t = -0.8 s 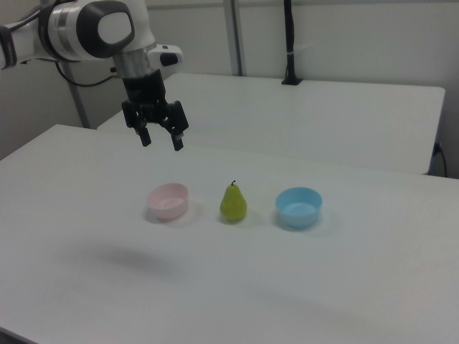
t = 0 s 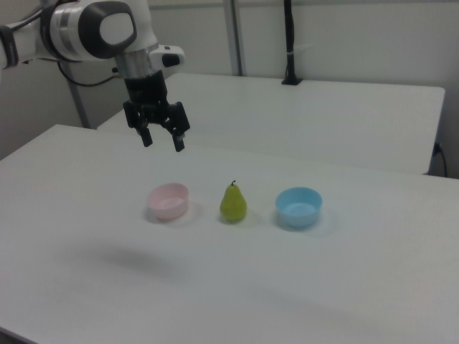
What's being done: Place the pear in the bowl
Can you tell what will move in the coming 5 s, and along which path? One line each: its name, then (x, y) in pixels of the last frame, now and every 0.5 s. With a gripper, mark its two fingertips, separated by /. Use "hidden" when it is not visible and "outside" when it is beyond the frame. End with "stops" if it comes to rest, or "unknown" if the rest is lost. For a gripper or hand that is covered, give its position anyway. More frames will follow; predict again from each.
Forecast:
green pear: (233, 204) (233, 204) (233, 204) (233, 204) (234, 204) (235, 204) (233, 198) (222, 183) (189, 176) (169, 181) (168, 189)
gripper: (180, 150)/(151, 145) (198, 149)/(167, 145) (224, 164)/(192, 159) (237, 183)/(207, 178) (247, 198)/(218, 194) (250, 206)/(222, 202) (247, 208)/(227, 205) (241, 188)/(220, 185) (196, 179)/(178, 175) (176, 188)/(159, 184) (180, 193)/(162, 189)

